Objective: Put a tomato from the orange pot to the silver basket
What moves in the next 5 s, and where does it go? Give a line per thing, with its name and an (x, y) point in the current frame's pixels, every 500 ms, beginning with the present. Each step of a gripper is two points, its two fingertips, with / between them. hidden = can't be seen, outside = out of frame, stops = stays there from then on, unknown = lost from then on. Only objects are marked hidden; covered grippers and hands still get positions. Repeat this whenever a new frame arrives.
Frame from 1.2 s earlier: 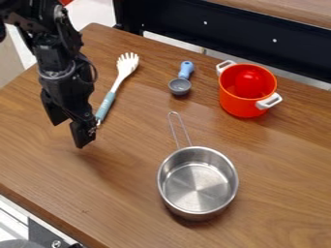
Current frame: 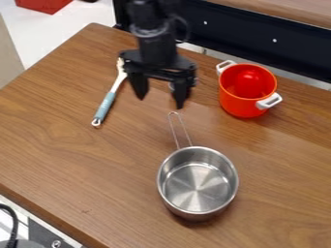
red tomato: (249, 84) (249, 84) (249, 84) (248, 84) (247, 83) (245, 84) (247, 84) (246, 79) (245, 74) (240, 76) (220, 102)
black robot gripper: (141, 99)/(179, 108) (175, 90)/(214, 95) (209, 80)/(249, 81) (224, 82)/(263, 82) (226, 92)/(265, 93) (225, 93)/(264, 95) (227, 94)/(265, 96) (226, 89)/(265, 91) (226, 84)/(264, 86) (221, 85)/(259, 88) (200, 109)/(237, 118)

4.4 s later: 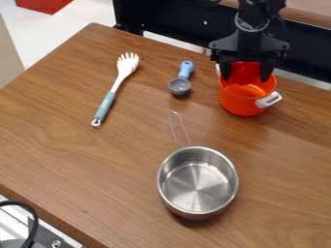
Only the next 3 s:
red tomato: (244, 70) (224, 97) (204, 123) (184, 150) (184, 163) (186, 168) (185, 170)
black robot gripper: (226, 80)/(264, 82) (204, 104)/(242, 112) (183, 128)/(220, 141) (162, 152)/(198, 171) (162, 164)/(197, 184) (160, 163)/(196, 182) (154, 154)/(192, 171)

